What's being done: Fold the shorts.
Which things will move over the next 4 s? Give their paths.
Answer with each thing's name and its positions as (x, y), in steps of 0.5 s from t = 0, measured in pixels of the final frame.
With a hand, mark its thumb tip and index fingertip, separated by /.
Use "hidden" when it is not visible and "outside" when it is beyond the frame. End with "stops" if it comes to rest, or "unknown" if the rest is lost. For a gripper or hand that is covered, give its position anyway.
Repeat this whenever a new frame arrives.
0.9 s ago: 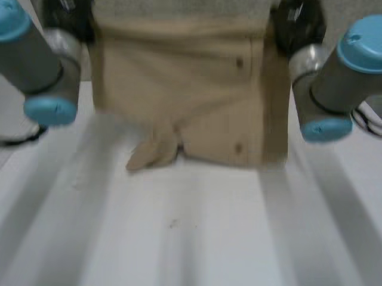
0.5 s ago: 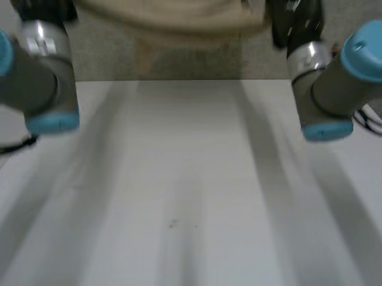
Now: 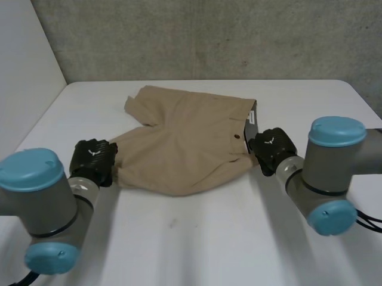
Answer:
khaki shorts: (186, 141) (185, 148) (185, 149) (189, 154) (195, 163) (205, 174) (220, 163) (220, 155) (220, 155)
left robot hand: (110, 179)/(115, 153) (101, 200)/(109, 164) (99, 204)/(108, 167) (106, 212)/(118, 175) (106, 217)/(116, 188) (109, 204)/(119, 183) (140, 136)/(147, 117) (162, 118)/(173, 79) (149, 153)/(159, 103)
right robot hand: (264, 171)/(251, 148) (270, 189)/(253, 160) (257, 183)/(247, 166) (264, 189)/(257, 176) (276, 206)/(264, 190) (292, 212)/(276, 195) (301, 164)/(291, 146) (300, 126)/(296, 84) (296, 184)/(290, 146)

